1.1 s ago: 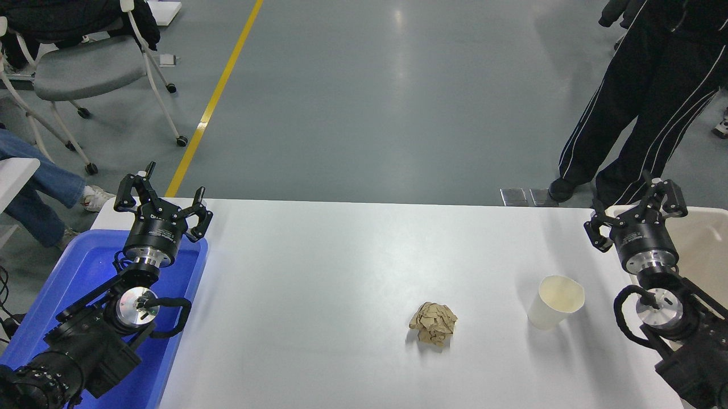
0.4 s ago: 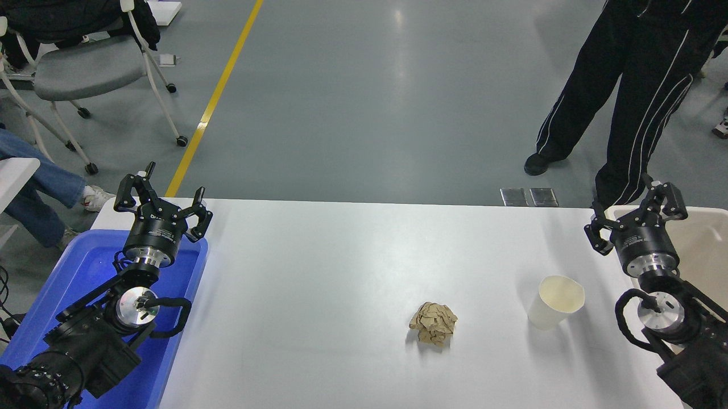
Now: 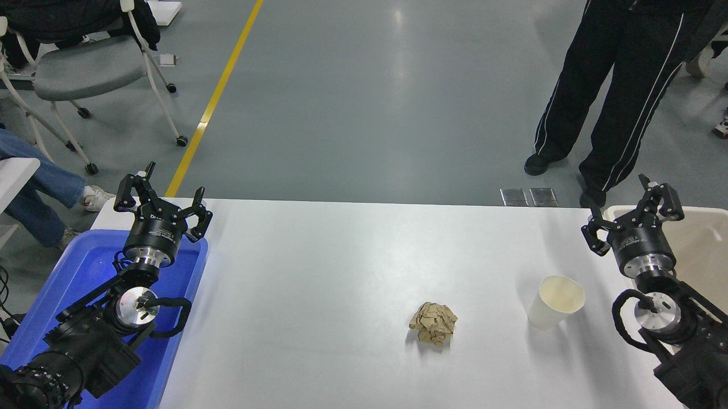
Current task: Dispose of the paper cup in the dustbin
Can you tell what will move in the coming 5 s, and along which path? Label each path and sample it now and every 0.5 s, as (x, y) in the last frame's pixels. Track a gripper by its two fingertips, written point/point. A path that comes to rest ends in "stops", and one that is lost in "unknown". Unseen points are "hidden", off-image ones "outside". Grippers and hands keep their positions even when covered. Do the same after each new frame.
white paper cup: (555, 302) (555, 302) (555, 302) (555, 302) (555, 302) (555, 302) (555, 302) (554, 302) (554, 299) (555, 284) (568, 247)
right gripper: (591, 204)/(642, 176) (582, 202)/(631, 172) (567, 199)/(601, 158) (546, 214)/(558, 186) (539, 239)/(540, 233) (546, 270)/(547, 267) (550, 288)/(550, 284) (552, 296)/(551, 291) (558, 295)/(557, 290) (564, 280)/(563, 277) (578, 244)/(576, 240)

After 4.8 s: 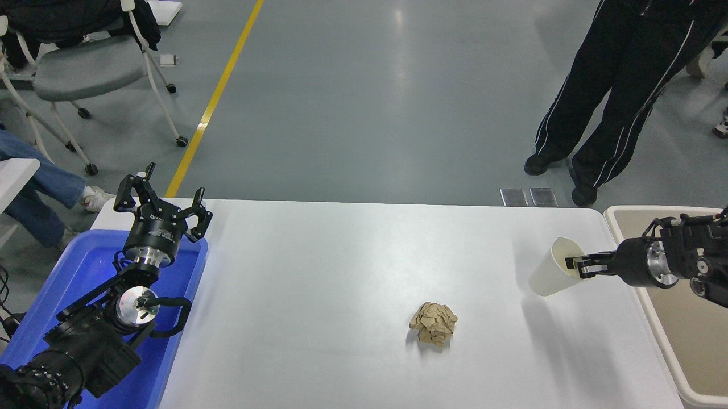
white paper cup: (557, 268) (585, 212) (629, 186) (687, 208) (720, 238) (724, 265) (717, 282) (717, 292) hidden hidden hidden
right gripper: (568, 265)/(566, 261) (594, 208)/(593, 204) (639, 183)/(638, 179) outside outside outside (723, 290)/(723, 286) (725, 293)/(727, 289) outside outside (703, 227)/(726, 182)

